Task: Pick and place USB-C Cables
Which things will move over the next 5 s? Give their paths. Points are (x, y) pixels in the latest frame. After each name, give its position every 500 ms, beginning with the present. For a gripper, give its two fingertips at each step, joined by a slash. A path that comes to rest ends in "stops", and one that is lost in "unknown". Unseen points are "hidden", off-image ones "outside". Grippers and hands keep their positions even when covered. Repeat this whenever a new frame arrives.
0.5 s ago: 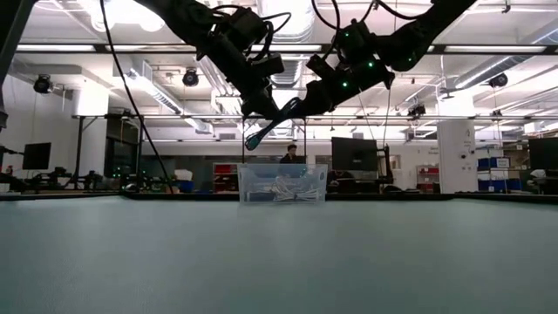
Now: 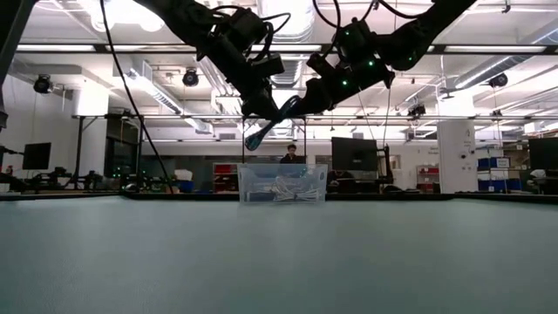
blue bundled USB-C cable: (271, 123) (271, 137) (272, 152) (271, 163) (268, 168) (268, 171) (270, 174) (273, 182) (276, 189) stops
left gripper: (281, 117)/(276, 120) (270, 94)/(267, 96) (260, 71)/(258, 73) (253, 58)/(251, 61) (252, 59)/(250, 63) (252, 59)/(250, 63) (252, 59)/(250, 63) (252, 59)/(250, 63) (251, 63)/(250, 67) (240, 62)/(238, 66) (212, 55)/(209, 60)
right gripper: (281, 117)/(282, 113) (280, 131)/(281, 128) (280, 146)/(280, 143) (280, 156)/(279, 153) (279, 158)/(278, 155) (282, 159)/(277, 156) (287, 159)/(278, 157) (295, 159)/(287, 158) (301, 158)/(294, 155) (300, 143)/(294, 139) (321, 113)/(318, 109)

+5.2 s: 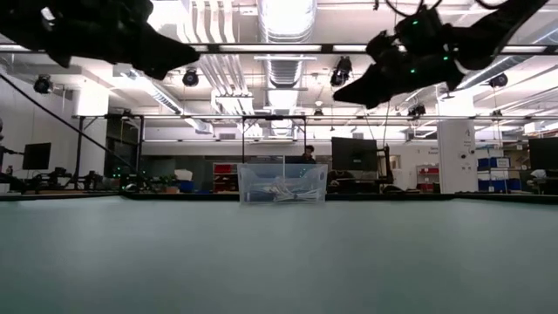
left gripper: (200, 54)/(198, 59) (170, 43)/(167, 66) (141, 33)/(136, 73) (122, 26)/(118, 78) (121, 24)/(117, 76) stops
right gripper: (335, 99)/(332, 95) (362, 89)/(360, 85) (389, 79)/(387, 74) (415, 63)/(413, 59) (435, 42)/(432, 38) (440, 34)/(439, 30) (436, 50)/(434, 45) (432, 73)/(430, 68) (436, 71)/(435, 66) stops

